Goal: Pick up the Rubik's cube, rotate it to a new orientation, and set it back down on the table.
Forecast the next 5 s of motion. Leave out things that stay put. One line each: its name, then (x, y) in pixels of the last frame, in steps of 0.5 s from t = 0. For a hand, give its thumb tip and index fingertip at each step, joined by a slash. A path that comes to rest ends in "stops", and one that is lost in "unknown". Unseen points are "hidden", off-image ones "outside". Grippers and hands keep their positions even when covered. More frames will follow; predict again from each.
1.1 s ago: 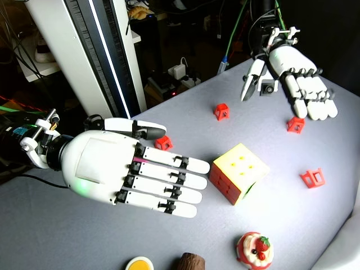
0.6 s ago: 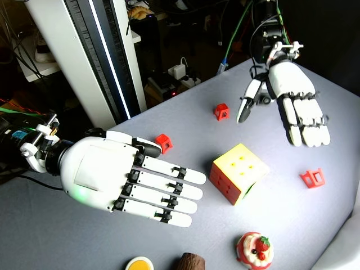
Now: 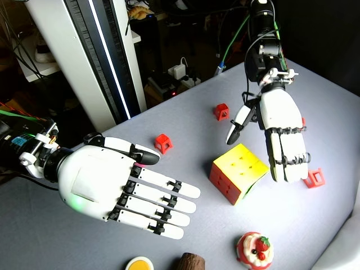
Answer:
Rubik's cube: (238, 174) (238, 174) (239, 175) (238, 175) (240, 170) (242, 161) (239, 150) (236, 143) (234, 140) (236, 138) (239, 138)
left robot hand: (159, 159)/(200, 194) (158, 162)/(197, 196) (158, 163)/(199, 195) (157, 164)/(197, 196) (158, 162)/(198, 192) (165, 156)/(207, 183) (178, 152)/(223, 176) (191, 144)/(238, 168) (195, 142)/(243, 164) (194, 135)/(241, 152) (192, 125)/(238, 138)
right robot hand: (228, 143)/(279, 181) (225, 151)/(276, 191) (228, 154)/(272, 192) (227, 155)/(262, 190) (227, 149)/(262, 183) (228, 139)/(263, 169) (224, 126)/(258, 154) (219, 120)/(253, 146) (217, 117)/(249, 141) (219, 117)/(250, 139) (220, 117)/(252, 138)

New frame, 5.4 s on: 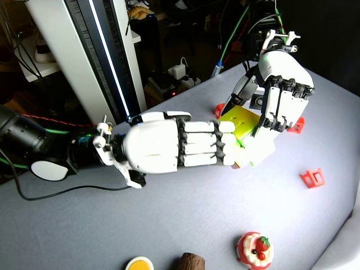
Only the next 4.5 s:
Rubik's cube: (242, 137) (249, 138) (253, 139) (244, 158) (247, 165) (248, 166) (246, 165) (244, 164) (241, 162) (240, 161)
left robot hand: (191, 117)/(235, 127) (184, 107)/(226, 115) (180, 107)/(218, 116) (170, 94)/(217, 104) (169, 98)/(209, 113) (168, 101)/(205, 119) (167, 104)/(203, 123) (166, 108)/(201, 126) (165, 109)/(203, 127) (162, 107)/(205, 117)
right robot hand: (222, 116)/(254, 137) (226, 116)/(257, 138) (227, 120)/(259, 140) (220, 136)/(253, 167) (231, 143)/(270, 173) (228, 141)/(267, 172) (217, 133)/(251, 167) (206, 126)/(235, 161) (201, 118)/(229, 156) (212, 95)/(253, 120)

